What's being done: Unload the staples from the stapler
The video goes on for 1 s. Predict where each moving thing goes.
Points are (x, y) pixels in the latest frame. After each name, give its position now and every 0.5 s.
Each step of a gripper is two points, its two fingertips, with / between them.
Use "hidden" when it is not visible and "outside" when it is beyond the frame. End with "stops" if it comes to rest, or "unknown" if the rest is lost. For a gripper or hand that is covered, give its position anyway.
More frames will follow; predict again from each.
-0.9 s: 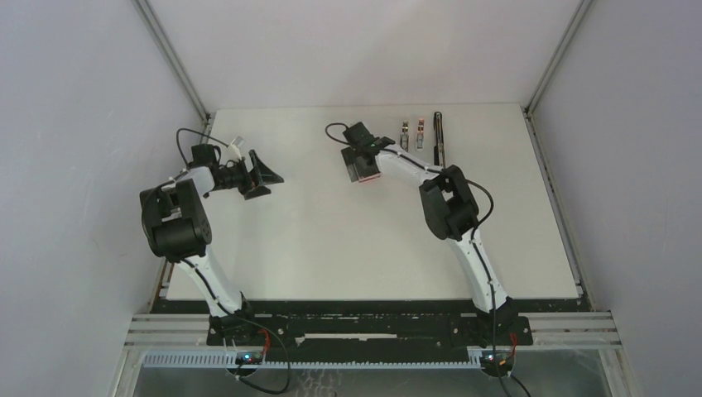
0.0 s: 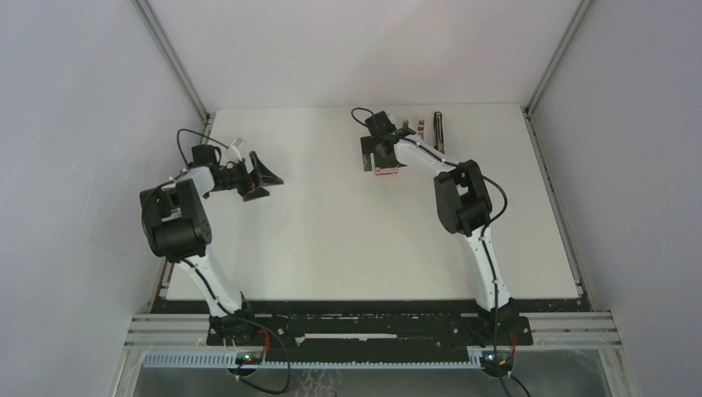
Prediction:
robot's left gripper: (270, 192)/(282, 181) (259, 186)/(276, 180) (257, 177)/(281, 184)
robot's right gripper: (374, 168)/(400, 165) (387, 148)/(417, 143) (442, 167)/(475, 160)

